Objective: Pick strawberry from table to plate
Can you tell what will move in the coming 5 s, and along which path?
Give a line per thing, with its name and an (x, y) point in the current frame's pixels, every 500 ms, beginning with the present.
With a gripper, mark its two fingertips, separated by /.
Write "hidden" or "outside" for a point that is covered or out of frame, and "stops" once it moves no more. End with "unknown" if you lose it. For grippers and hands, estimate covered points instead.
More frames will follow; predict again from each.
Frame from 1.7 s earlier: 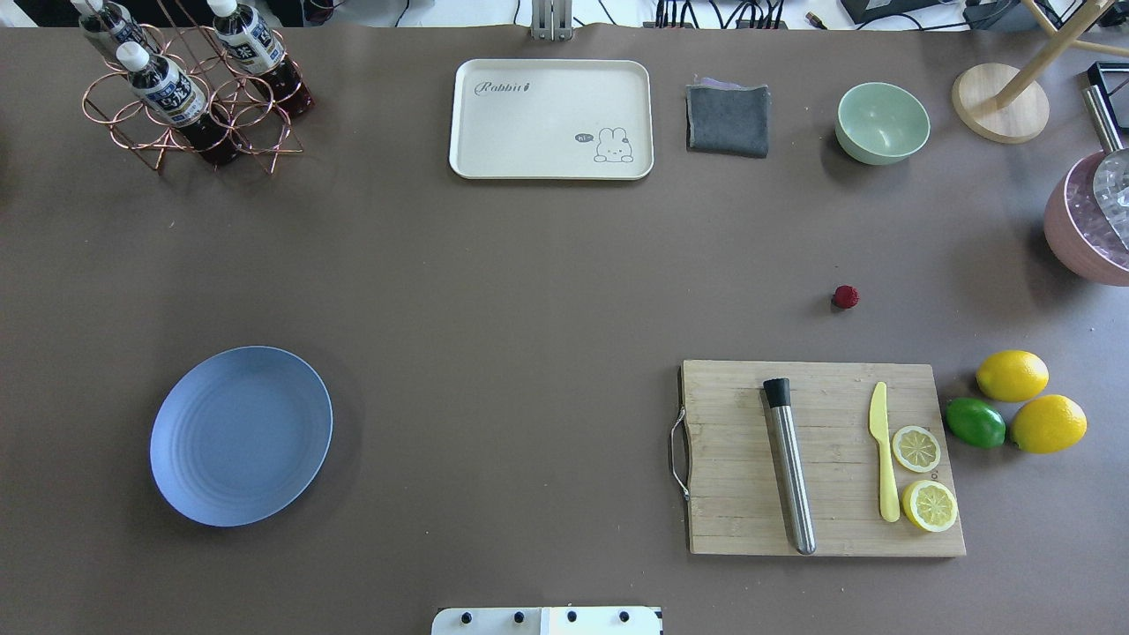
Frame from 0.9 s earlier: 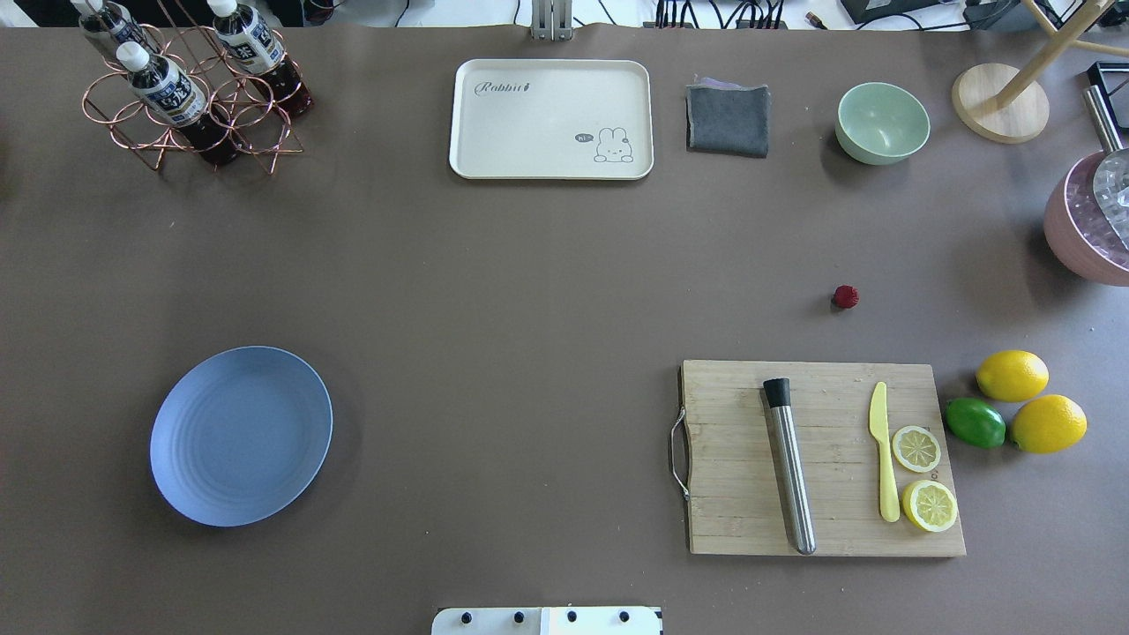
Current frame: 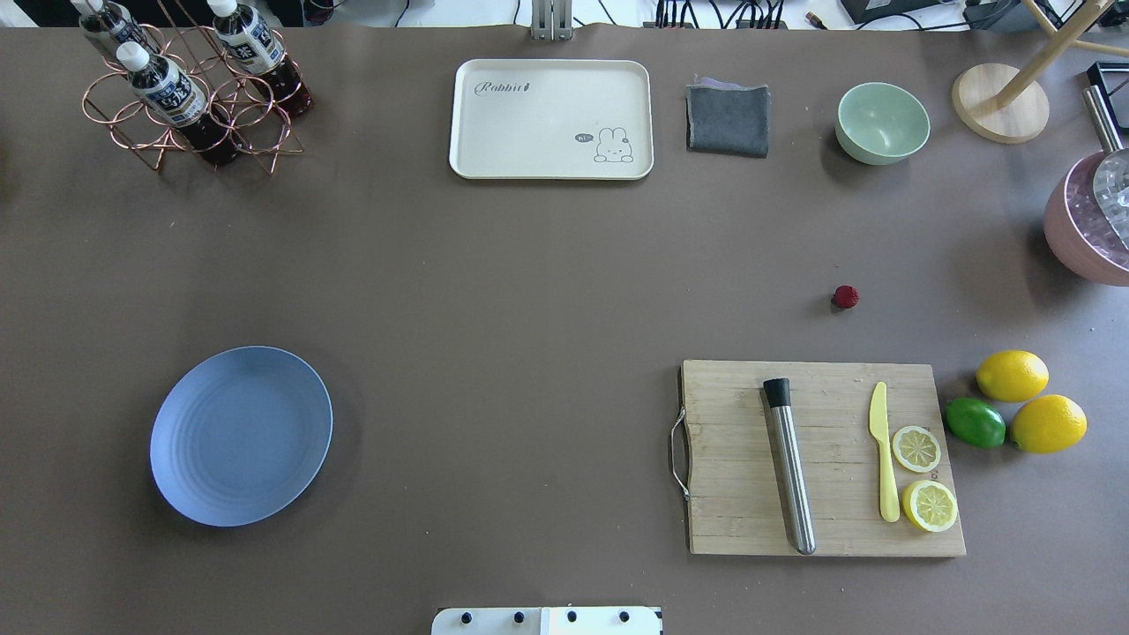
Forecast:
robot's left gripper: outside outside outside outside outside/(38, 286) (45, 329)/(88, 336) (84, 363)/(127, 371) (130, 396)/(172, 405) (149, 406)/(179, 414) (163, 411)/(180, 416) (169, 411)/(180, 414)

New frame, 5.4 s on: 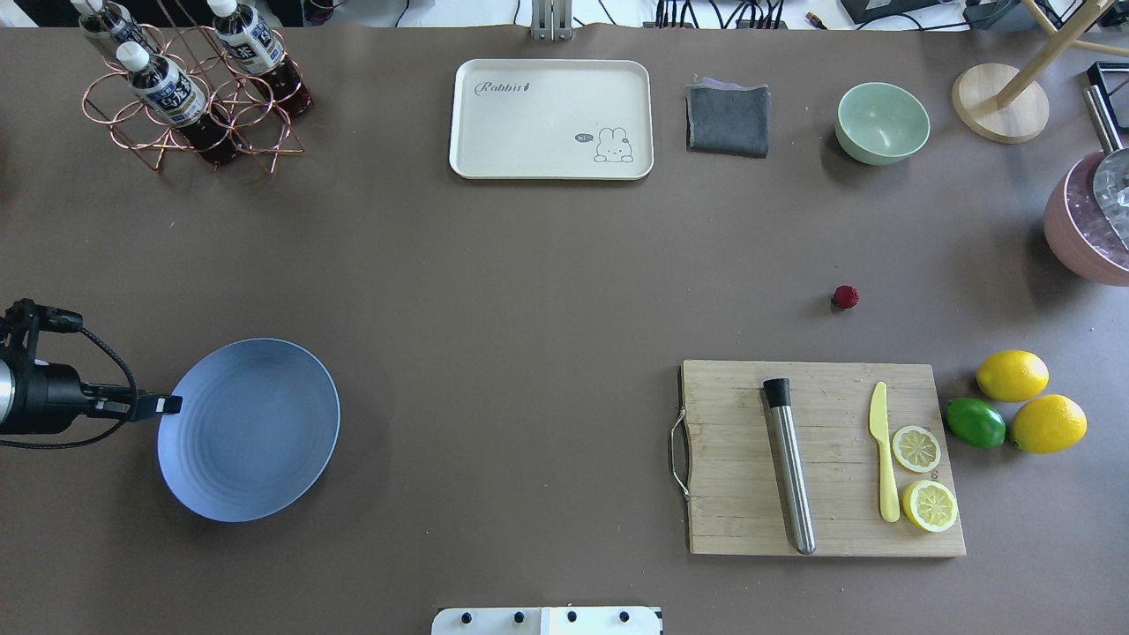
blue plate: (249, 430) (347, 377) (468, 321) (535, 301) (554, 307) stops
robot's left gripper: (180, 405)/(182, 405) (275, 358)/(277, 358) (395, 307)/(397, 307) (467, 281)/(469, 281) (478, 294)/(480, 294) (464, 297)/(499, 297) (352, 254)/(407, 257) (129, 207)/(181, 221) outside outside outside
robot's right gripper: outside outside outside outside (1127, 255)/outside (1125, 256)/outside (1097, 250)/outside (979, 227)/(1039, 231) (848, 241)/(907, 248) (808, 272)/(868, 277) (808, 285)/(866, 288)

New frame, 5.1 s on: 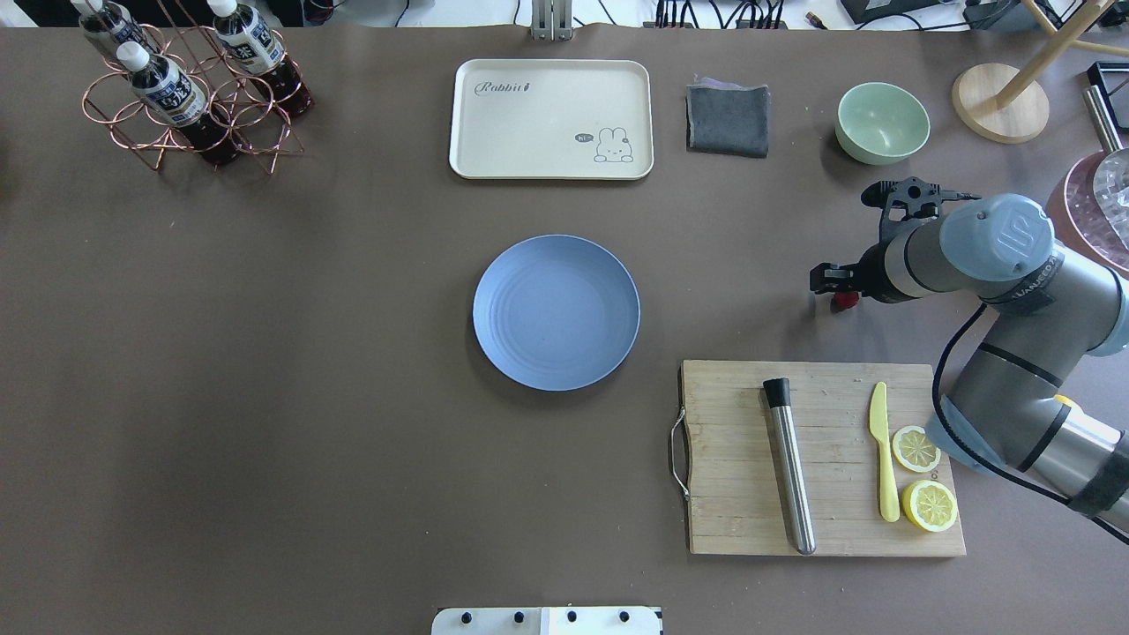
red strawberry: (845, 298) (836, 295) (746, 283) (652, 281) hidden hidden hidden hidden (559, 310) stops
robot's right gripper: (811, 285)/(863, 288) (819, 286)/(839, 287) (733, 266)/(754, 272) (639, 266)/(659, 276) (580, 285)/(598, 297) (558, 299)/(576, 310) (549, 295)/(567, 307) (550, 292)/(579, 311) (549, 267)/(603, 301) (647, 210)/(711, 236) (838, 192)/(913, 198)

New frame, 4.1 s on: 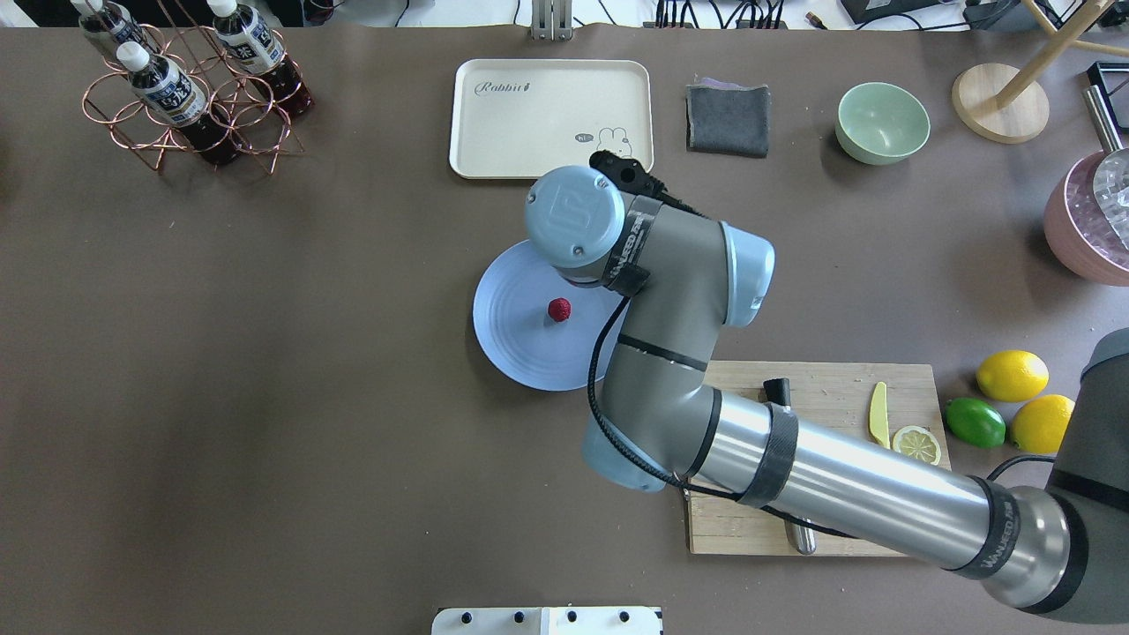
robot's right gripper: (562, 251)/(619, 286) (699, 200)/(767, 220) (893, 194)/(970, 195) (1091, 219)/outside outside outside outside stops

